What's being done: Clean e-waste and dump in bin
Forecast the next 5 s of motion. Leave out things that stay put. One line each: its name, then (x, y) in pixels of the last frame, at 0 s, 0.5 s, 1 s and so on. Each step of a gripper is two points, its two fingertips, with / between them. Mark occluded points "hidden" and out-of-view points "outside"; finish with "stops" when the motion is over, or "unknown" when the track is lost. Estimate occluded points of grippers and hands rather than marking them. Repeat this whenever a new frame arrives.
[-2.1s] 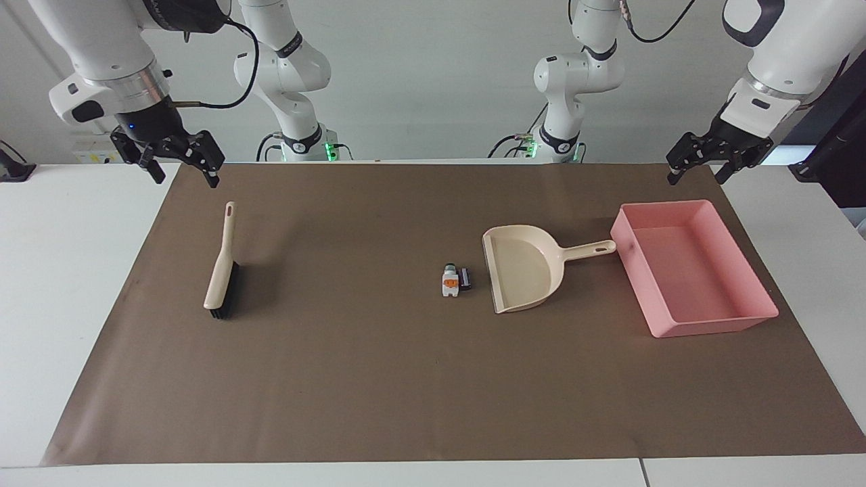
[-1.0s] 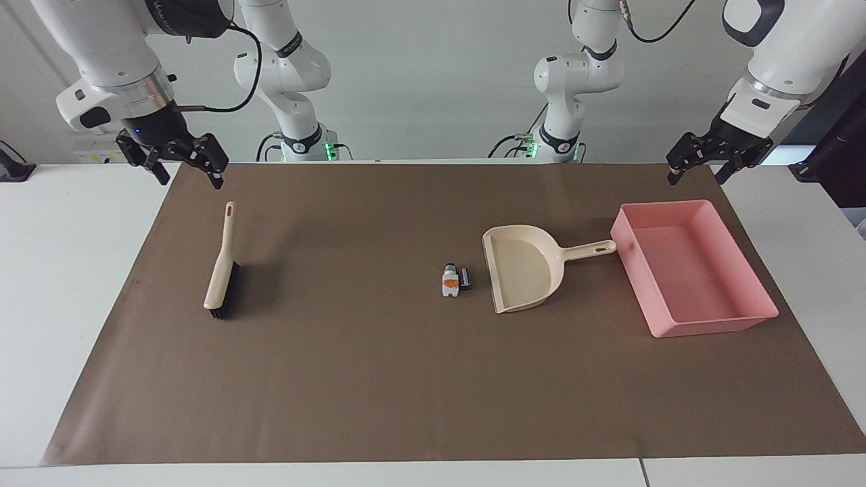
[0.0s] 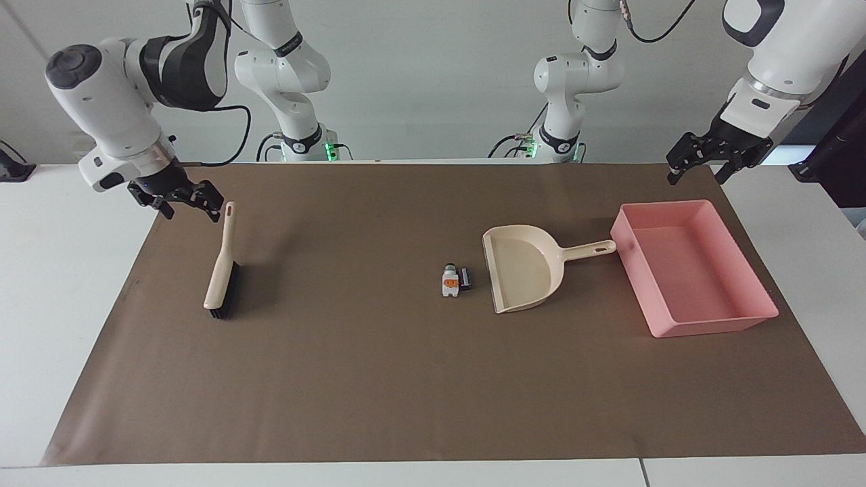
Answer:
beige hand brush: (223, 269) (223, 269) (223, 269) (223, 269) (223, 269) (222, 268) (230, 270) (270, 275) (322, 283) (378, 287) (426, 279)
robot's left gripper: (677, 179)/(721, 178) (676, 179)/(721, 178) (644, 195)/(692, 210) (595, 215)/(622, 244) (565, 228)/(583, 257) (562, 237)/(579, 264) (562, 242)/(578, 269) (565, 251)/(573, 265) (568, 252)/(573, 262) (574, 253)/(579, 263) (565, 256)/(569, 267)
robot's right gripper: (172, 217)/(215, 220) (205, 239)/(241, 241) (206, 237)/(241, 239) (209, 238)/(243, 239) (214, 239)/(241, 239) (223, 239)/(237, 239) (227, 238)/(237, 237) (279, 237)/(290, 236) (328, 248)/(339, 248) (378, 257)/(388, 257) (416, 249)/(426, 248)

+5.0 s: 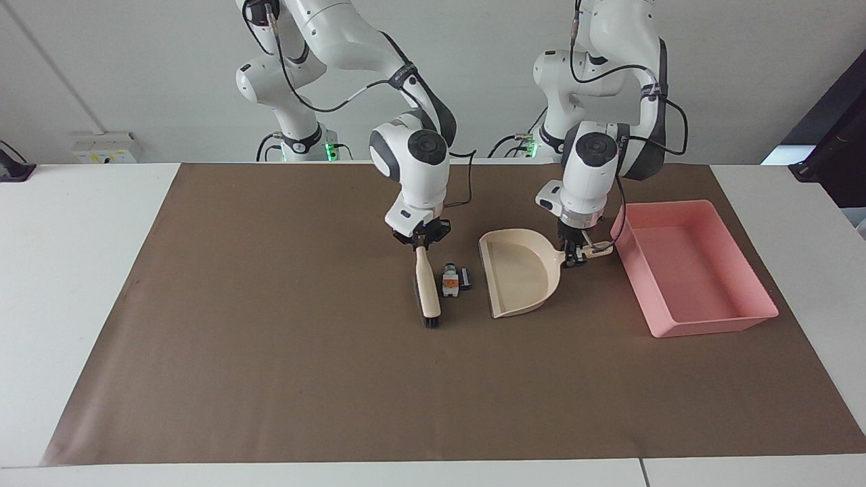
beige hand brush: (426, 279) (452, 261) (478, 254) (478, 249) (397, 238) (262, 263) (231, 271) stops
beige dustpan: (525, 269) (518, 266) (518, 265) (520, 264) (521, 261) (566, 243) (659, 231) (713, 232) (736, 238) (750, 233) (761, 225)
white and orange electronic part: (451, 281) (465, 270) (497, 262) (509, 258) (509, 257) (555, 241) (648, 228) (703, 229) (709, 238) (675, 263) (659, 273)
small black electronic part: (465, 279) (481, 276) (519, 273) (530, 271) (538, 267) (585, 251) (678, 236) (734, 234) (729, 242) (671, 236) (644, 230)
robot's left gripper: (565, 256)/(569, 267) (558, 255)/(561, 265) (558, 254)/(561, 265) (560, 257)/(564, 267) (561, 254)/(564, 265) (612, 235)/(616, 246) (703, 218)/(712, 228) (761, 210)/(772, 219) (792, 210)/(802, 221) (804, 199)/(814, 210) (810, 176)/(819, 188)
robot's right gripper: (416, 249)/(426, 248) (438, 232)/(447, 230) (468, 221)/(477, 218) (470, 219)/(479, 216) (400, 199)/(411, 197) (260, 224)/(271, 223) (228, 237)/(239, 236) (228, 239)/(238, 239) (231, 239)/(241, 239) (233, 242)/(243, 242) (228, 242)/(250, 241)

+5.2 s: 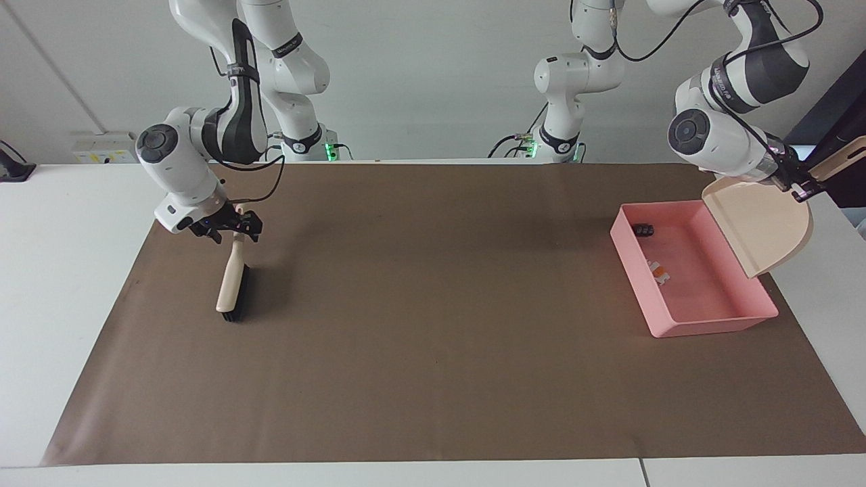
beige dustpan: (765, 222) (767, 223) (755, 216) (722, 214) (662, 225) (594, 237) (543, 253) (521, 262) stops
robot's left gripper: (817, 171)/(826, 183) (811, 170)/(821, 182) (808, 167)/(817, 179) (780, 165)/(789, 177) (718, 196)/(725, 207) (639, 220)/(644, 231) (585, 243)/(588, 254) (562, 254)/(564, 264) (559, 254)/(561, 265) (557, 241)/(565, 262) (579, 212)/(612, 231)
robot's right gripper: (221, 241)/(254, 240) (219, 242)/(260, 242) (183, 199)/(231, 202) (159, 159)/(206, 166) (166, 158)/(215, 164) stops

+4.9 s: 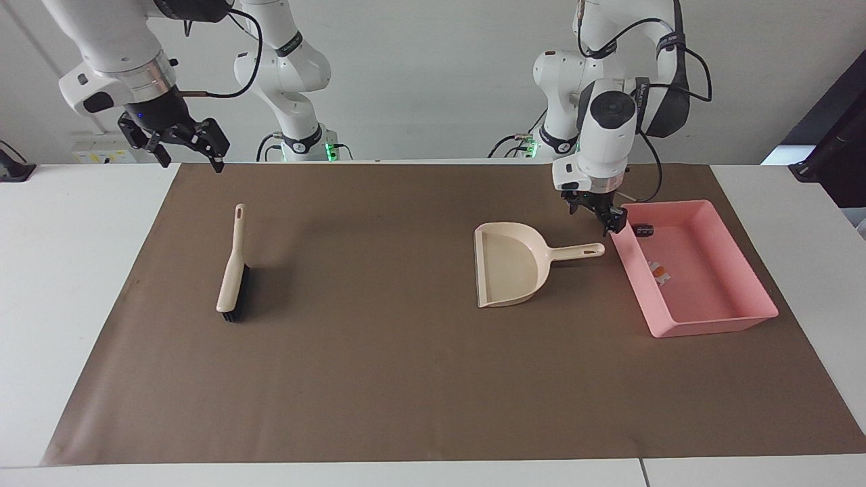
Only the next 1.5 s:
robot's left gripper: (576, 213)/(607, 233) (614, 211)/(654, 221) (652, 202)/(693, 201) (676, 184)/(720, 182)

